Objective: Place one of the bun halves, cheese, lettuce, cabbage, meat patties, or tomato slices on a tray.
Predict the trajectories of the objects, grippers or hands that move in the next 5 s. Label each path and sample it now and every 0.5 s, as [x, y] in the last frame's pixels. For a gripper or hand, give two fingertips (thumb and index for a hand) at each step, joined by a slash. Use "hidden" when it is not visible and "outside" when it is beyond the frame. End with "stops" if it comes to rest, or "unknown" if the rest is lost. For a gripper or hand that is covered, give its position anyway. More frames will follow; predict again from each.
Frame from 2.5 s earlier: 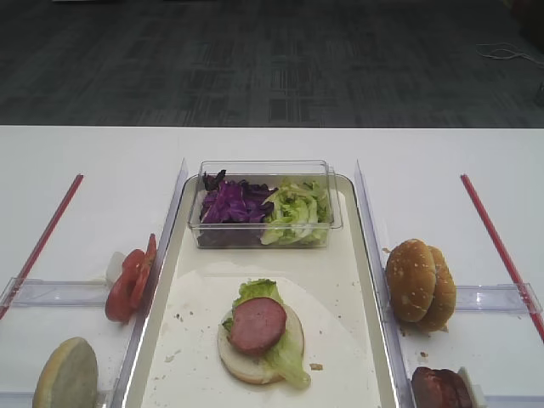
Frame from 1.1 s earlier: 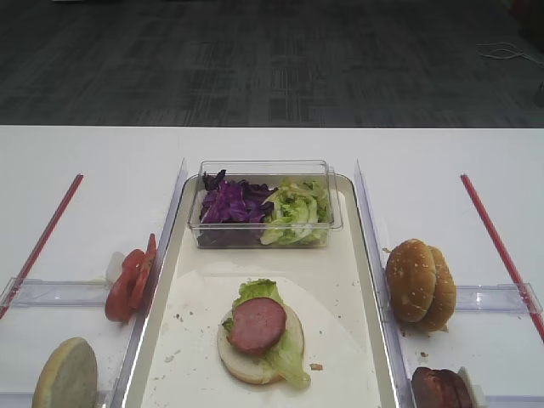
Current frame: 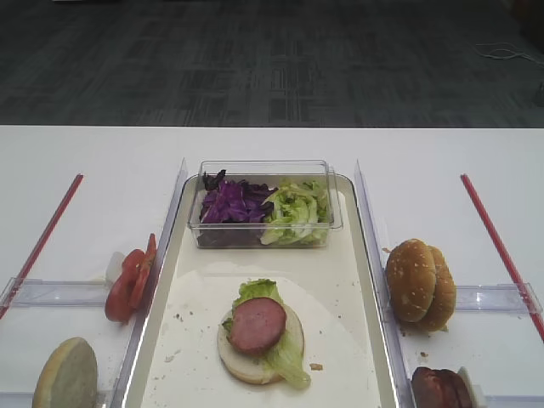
robot's left gripper: outside outside outside outside outside/[47, 120] [3, 119]/[60, 119] [19, 120]/[75, 119] [95, 113]/[142, 114] [158, 128]/[203, 129] [204, 163]/[245, 164] [217, 188]/[253, 189]

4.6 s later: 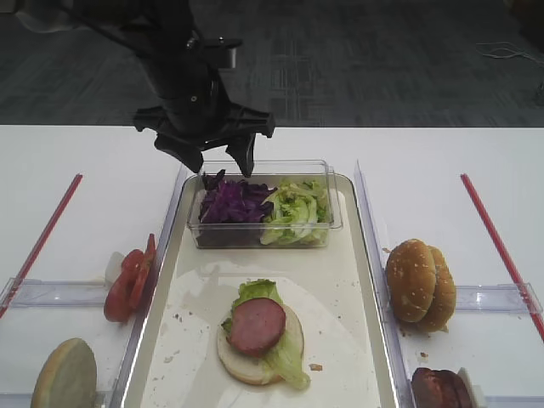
purple cabbage pieces: [232, 201] [232, 202] [234, 203] [235, 206] [235, 207] [235, 205] [234, 200] [232, 188] [234, 174] [238, 162] [244, 154]
robot's left gripper: [207, 170]/[246, 171] [220, 191]/[256, 192] [231, 200]/[263, 201] [235, 206]/[257, 207] [239, 208]/[250, 208] [242, 208]/[246, 208] [242, 206]/[246, 206] [239, 179]/[243, 180] [239, 167]/[242, 168] [246, 167]/[249, 168] [245, 142]/[249, 142]

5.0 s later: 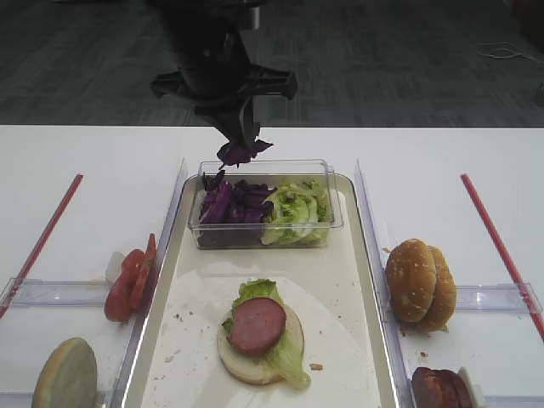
purple cabbage pieces: [242, 151] [261, 182] [270, 216] [265, 254] [260, 292] [258, 306] [261, 331] [261, 336] [262, 337] [269, 338] [276, 340]
robot's left gripper: [246, 143]/[250, 143] [258, 152]/[263, 152] [287, 236]/[293, 237] [255, 309]/[260, 312] [257, 306]/[262, 309] [268, 296]/[272, 298] [268, 322]/[272, 324] [269, 328]/[274, 330] [267, 327]/[276, 332] [256, 320]/[282, 334] [245, 318]/[283, 338]

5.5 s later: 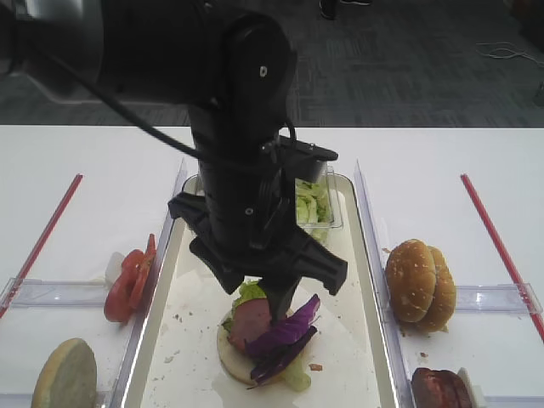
human hand: outside outside outside outside outside [119, 25]/[114, 38] [203, 47]/[199, 61] [244, 51]/[241, 65] [247, 54]/[243, 68] [244, 55]/[240, 71] [244, 57]/[238, 74]
robot's left gripper: [241, 296]/[280, 316] [252, 251]/[292, 268] [244, 244]/[284, 260] [171, 186]/[209, 193] [93, 161]/[131, 163] [20, 149]/[58, 150] outside/[37, 148] outside outside outside outside

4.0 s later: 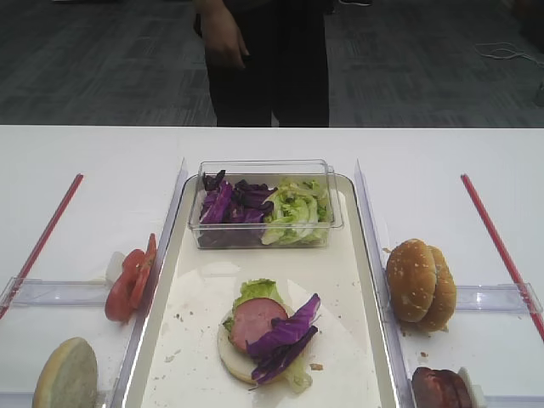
human hand: [247, 54]/[243, 68] [244, 55]/[239, 71] [244, 57]/[238, 74] [247, 63]/[241, 78] [245, 67]/[239, 81] [244, 64]/[238, 79] [263, 43]/[257, 63] outside outside outside outside

